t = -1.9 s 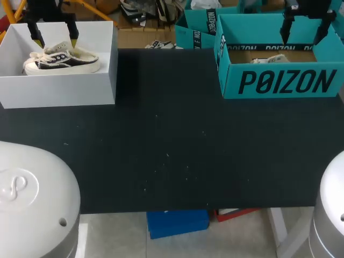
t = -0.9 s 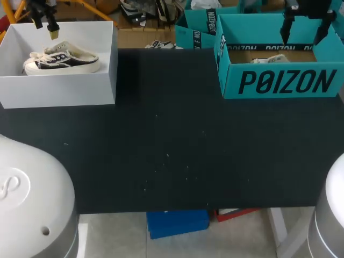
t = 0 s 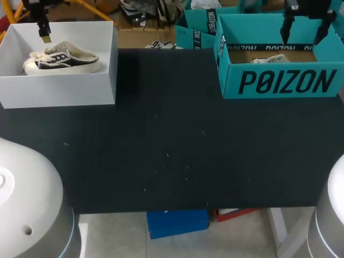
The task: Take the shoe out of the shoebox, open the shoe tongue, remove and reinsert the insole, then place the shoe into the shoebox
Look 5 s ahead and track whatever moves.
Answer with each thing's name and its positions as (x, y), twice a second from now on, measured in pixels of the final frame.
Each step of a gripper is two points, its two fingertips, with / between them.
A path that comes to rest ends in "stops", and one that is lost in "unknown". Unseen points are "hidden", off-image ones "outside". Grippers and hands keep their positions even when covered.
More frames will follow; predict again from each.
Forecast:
black and white canvas sneaker: (62, 60) (62, 60) (62, 60) (62, 60) (62, 60) (62, 60) (62, 60) (62, 53) (66, 44) (75, 32) (89, 32)
robot's left gripper: (48, 34)/(48, 42) (49, 33)/(47, 45) (54, 31)/(50, 45) (56, 44)/(54, 51) (60, 55)/(59, 60) (62, 64)/(61, 70) (65, 71)/(64, 75) (66, 66)/(66, 66) (65, 47)/(65, 48) (68, 31)/(68, 31) (94, 41)/(94, 42)

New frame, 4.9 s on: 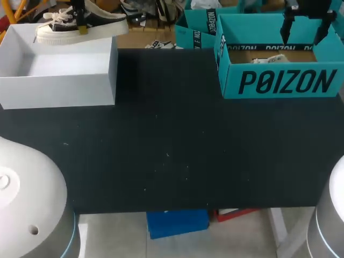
black and white canvas sneaker: (82, 23) (119, 66) (132, 85) (140, 94) (146, 108) (149, 120) (150, 127) stops
robot's left gripper: (87, 34)/(87, 35) (123, 77)/(123, 78) (138, 100)/(139, 101) (141, 101)/(141, 102) (150, 118)/(150, 119) (152, 133)/(152, 134) (155, 139)/(156, 141) (159, 118)/(159, 136) (149, 105)/(147, 127) (128, 103)/(125, 125) (103, 102)/(95, 123)

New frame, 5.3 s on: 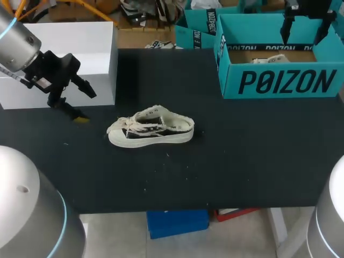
robot's right gripper: (286, 44)/(313, 44) (286, 44)/(313, 44) (286, 44)/(313, 44) (274, 43)/(300, 40) (244, 66)/(265, 51) (248, 70)/(264, 50) (226, 79)/(237, 58) (209, 95)/(212, 72) (209, 92)/(212, 68) (207, 110)/(206, 87) (198, 122)/(196, 101)

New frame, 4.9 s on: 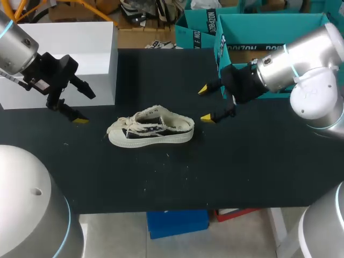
robot's left gripper: (94, 100)/(87, 121) (94, 100)/(87, 121) (94, 100)/(87, 121) (94, 100)/(87, 121) (94, 100)/(87, 121) (94, 100)/(87, 121) (94, 100)/(87, 121) (96, 101)/(94, 121) (109, 103)/(118, 121) (109, 101)/(122, 116) (117, 103)/(140, 109)
robot's right gripper: (201, 120)/(198, 98) (190, 129)/(189, 108) (184, 133)/(185, 113) (181, 134)/(181, 114) (178, 138)/(178, 118) (175, 141)/(176, 122) (172, 142)/(173, 125) stops

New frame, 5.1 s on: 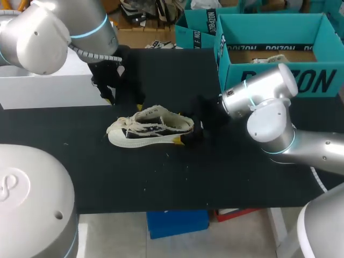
robot's left gripper: (117, 103)/(142, 107) (122, 107)/(149, 104) (140, 109)/(168, 110) (144, 113)/(170, 119) (140, 116)/(165, 122) (142, 120)/(159, 126) (152, 123)/(153, 123) (153, 115)/(153, 116) (145, 109)/(146, 109) (134, 109)/(135, 109) (125, 116)/(125, 115)

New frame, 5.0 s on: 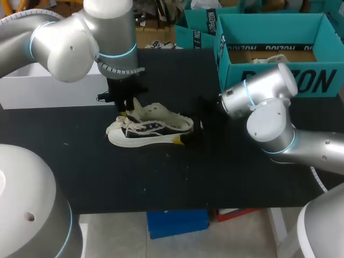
robot's left gripper: (125, 115)/(126, 115) (122, 121)/(123, 121) (117, 115)/(136, 112) (135, 103)/(139, 104) (146, 97)/(146, 97) (150, 98)/(150, 98) (158, 108)/(158, 108) (156, 110)/(156, 110) (161, 115)/(161, 115) (161, 123)/(161, 123) (159, 131)/(159, 131)

